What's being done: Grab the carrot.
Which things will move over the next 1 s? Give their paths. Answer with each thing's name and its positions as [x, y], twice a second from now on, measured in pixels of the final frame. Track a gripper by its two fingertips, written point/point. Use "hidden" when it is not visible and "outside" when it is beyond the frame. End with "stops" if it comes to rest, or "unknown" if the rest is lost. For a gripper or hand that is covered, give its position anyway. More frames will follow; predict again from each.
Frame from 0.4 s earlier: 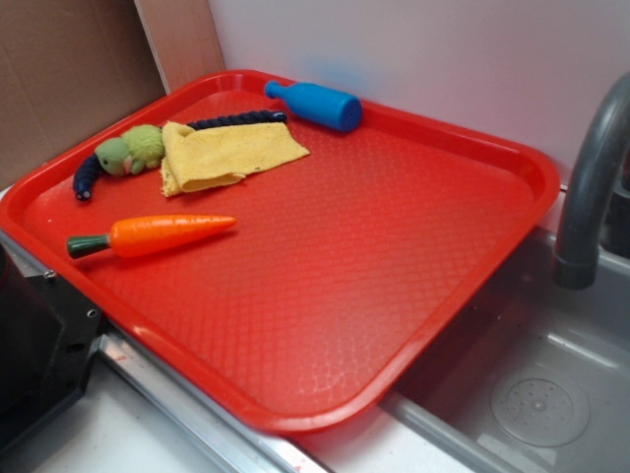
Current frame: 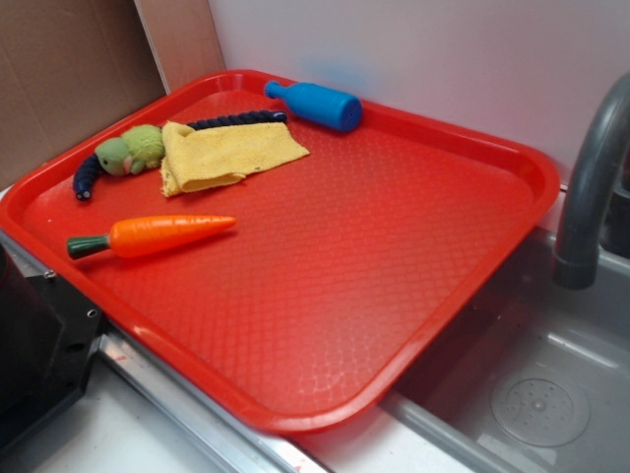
black robot gripper: outside [112, 192]/[100, 155] [167, 284]/[156, 243]

